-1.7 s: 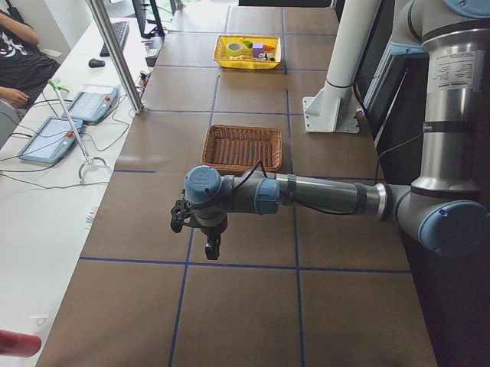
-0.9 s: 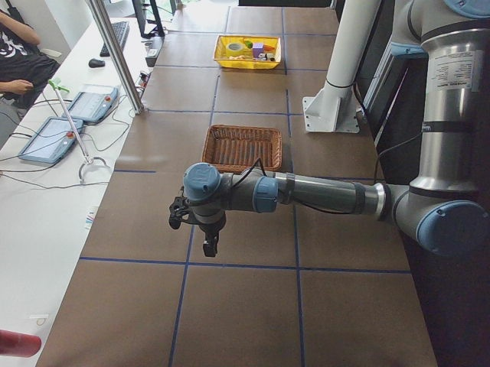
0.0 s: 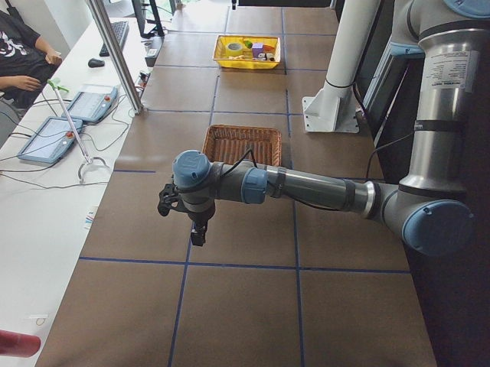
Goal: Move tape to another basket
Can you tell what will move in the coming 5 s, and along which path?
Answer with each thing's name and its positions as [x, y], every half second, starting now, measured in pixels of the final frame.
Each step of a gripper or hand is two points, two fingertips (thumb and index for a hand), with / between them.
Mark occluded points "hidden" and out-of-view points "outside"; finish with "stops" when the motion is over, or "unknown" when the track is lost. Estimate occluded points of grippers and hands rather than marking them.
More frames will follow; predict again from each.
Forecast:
yellow tape roll: [234, 50] [234, 50] [234, 50] [234, 50] [234, 50] [233, 48] [231, 43] [229, 38] [225, 33] [217, 27] [218, 27]
hand on the left: [35, 79]/[41, 84] [33, 84]/[38, 89] [30, 90]/[35, 94] [24, 89]/[28, 94] [15, 86]/[19, 91] [11, 84]/[14, 90] outside outside outside outside outside
hand on the right: [55, 59]/[55, 65] [52, 62]/[54, 68] [49, 65]/[52, 70] outside outside outside outside outside [41, 69]/[45, 75] [45, 37]/[49, 42] [44, 33]/[48, 39]
robot's left gripper: [203, 241]/[210, 215] [203, 241]/[210, 215] [203, 240]/[210, 214] [203, 240]/[210, 214] [203, 241]/[210, 215] [204, 241]/[210, 215] [204, 241]/[210, 215] [204, 239]/[210, 213] [203, 238]/[210, 212] [202, 236]/[209, 210] [203, 229]/[210, 203]
robot's right gripper: [237, 13]/[236, 7] [233, 31]/[232, 24] [233, 45]/[232, 38] [236, 51]/[234, 43] [237, 53]/[236, 46] [237, 53]/[237, 51] [237, 51]/[237, 50] [232, 40]/[232, 39] [225, 35]/[226, 34] [220, 32]/[220, 32] [220, 31]/[221, 32]

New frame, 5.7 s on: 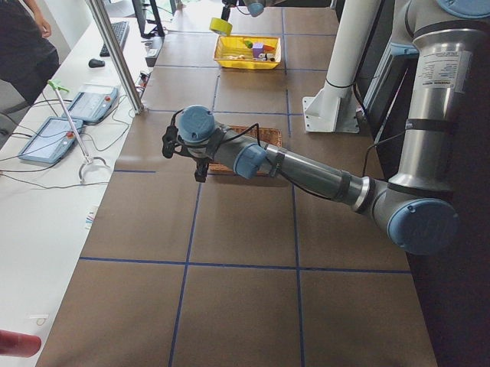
yellow tape roll: [220, 27] [230, 31] [240, 36] [249, 31] [259, 21] [263, 19] stops
hand on the left: outside outside [22, 69]/[25, 79] [19, 58]/[22, 67] [14, 43]/[19, 50] outside outside outside outside outside outside
robot's left gripper: [204, 175]/[209, 150] [211, 128]/[218, 106] [221, 94]/[229, 72] [252, 38]/[252, 14] [262, 25]/[259, 2] [252, 22]/outside [253, 24]/[248, 1] [257, 26]/[252, 4] [264, 23]/[257, 2] [262, 19]/outside [260, 14]/[256, 2]
robot's right gripper: [224, 34]/[224, 35] [233, 41]/[233, 43] [241, 48]/[241, 50] [248, 46]/[248, 48] [259, 36]/[258, 39] [263, 34]/[262, 37] [263, 34]/[263, 37] [261, 34]/[260, 37] [260, 35]/[259, 38] [262, 37]/[261, 40] [263, 38]/[263, 42]

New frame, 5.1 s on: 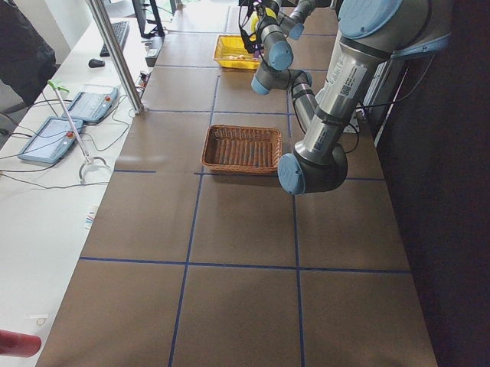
yellow tape roll: [263, 21] [263, 20] [263, 19] [262, 20] [259, 21] [255, 29] [241, 71] [236, 101] [235, 123] [236, 137] [237, 150]
robot's left gripper: [260, 13]/[256, 3] [259, 12]/[256, 4] [258, 11]/[257, 7] [259, 9]/[257, 4] [255, 11]/[253, 7] [241, 33]/[240, 28] [237, 64]/[236, 60] [236, 97]/[236, 93] [236, 128]/[236, 124] [238, 141]/[239, 138] [235, 145]/[239, 134]
robot's right gripper: [264, 38]/[263, 42] [265, 35]/[263, 44] [267, 27]/[263, 44] [262, 27]/[259, 44] [251, 20]/[249, 34] [232, 18]/[235, 25] [226, 26]/[228, 25] [230, 32]/[229, 25] [232, 28]/[230, 21] stops

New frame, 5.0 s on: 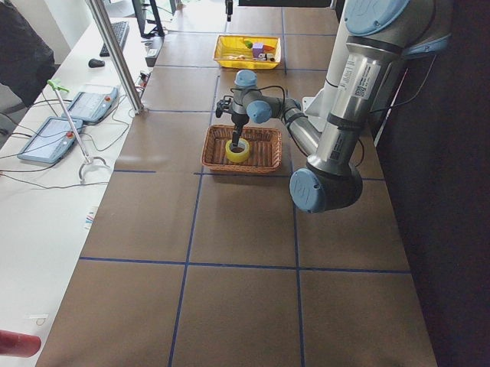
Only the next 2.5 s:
white reacher stick with green handle: [75, 130] [75, 130] [75, 128] [75, 120] [74, 112] [73, 109]
hand on the left: outside outside [36, 56]/[37, 65] [43, 58]/[43, 66] [50, 59]/[48, 68] [49, 59]/[45, 67]
robot's left gripper: [236, 146]/[239, 135] [211, 149]/[221, 135] [190, 204]/[202, 184] [215, 253]/[221, 227] [220, 256]/[226, 230] [223, 258]/[229, 232]
robot's right gripper: [232, 25]/[230, 18] [230, 18]/[227, 11] [237, 3]/outside [249, 5]/outside stops

